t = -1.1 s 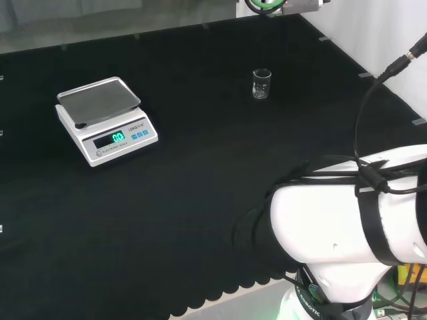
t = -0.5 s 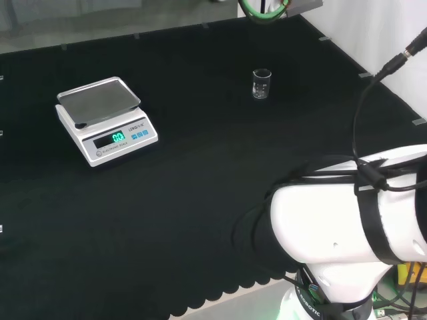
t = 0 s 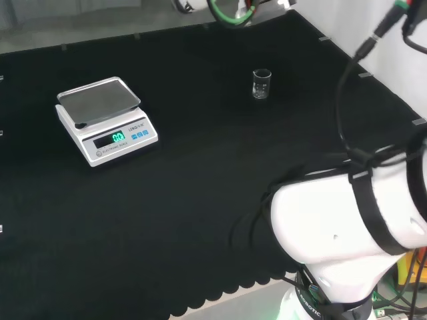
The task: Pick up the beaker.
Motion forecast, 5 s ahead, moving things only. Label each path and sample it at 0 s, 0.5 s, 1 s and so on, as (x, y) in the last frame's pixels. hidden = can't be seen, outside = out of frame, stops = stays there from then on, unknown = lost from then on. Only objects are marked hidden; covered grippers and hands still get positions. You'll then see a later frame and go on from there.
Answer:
robot's hand: outside outside outside outside (263, 6) (235, 25) (236, 38) (244, 51) (253, 61) (255, 68) (250, 71)

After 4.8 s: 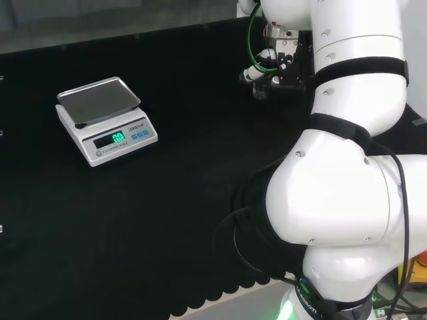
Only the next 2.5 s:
small glass beaker: (262, 84) (262, 85) (262, 88) (261, 78) (256, 33) (221, 11)
robot's hand: (250, 70) (252, 71) (258, 82) (259, 75) (252, 25) outside

